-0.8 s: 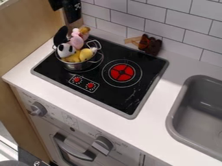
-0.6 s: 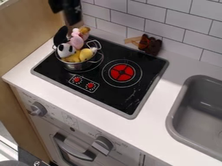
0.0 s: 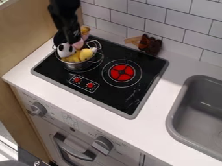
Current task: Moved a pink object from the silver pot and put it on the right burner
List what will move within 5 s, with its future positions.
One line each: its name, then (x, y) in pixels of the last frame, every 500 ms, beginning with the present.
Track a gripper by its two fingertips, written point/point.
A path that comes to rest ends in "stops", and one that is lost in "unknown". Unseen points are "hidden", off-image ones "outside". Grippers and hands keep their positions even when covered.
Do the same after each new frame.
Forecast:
pink plush toy: (79, 38) (79, 38) (80, 39) (81, 40) (82, 41) (83, 40) (83, 38) (80, 34) (91, 36) (103, 47) (114, 62)
black robot gripper: (76, 43)/(64, 36) (71, 51)/(61, 44) (75, 51)/(65, 46) (79, 52)/(69, 49) (83, 52)/(74, 51) (85, 48)/(76, 47) (85, 43)/(77, 42) (83, 36)/(75, 37) (94, 39)/(86, 39) (107, 47)/(99, 46) (121, 58)/(110, 55)

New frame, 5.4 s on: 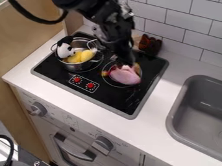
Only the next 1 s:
black robot gripper: (131, 66)/(119, 62) (117, 55)/(107, 52) (103, 45)/(95, 41)

